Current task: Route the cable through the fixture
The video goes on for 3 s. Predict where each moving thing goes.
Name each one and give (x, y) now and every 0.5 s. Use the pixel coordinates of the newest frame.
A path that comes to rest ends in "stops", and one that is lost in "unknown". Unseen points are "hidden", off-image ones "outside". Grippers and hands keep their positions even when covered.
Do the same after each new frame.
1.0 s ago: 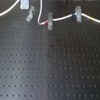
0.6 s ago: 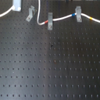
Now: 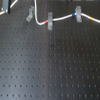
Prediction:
white cable with colored bands: (47, 22) (47, 21) (48, 20) (48, 20) (48, 19) (49, 20) (49, 20)

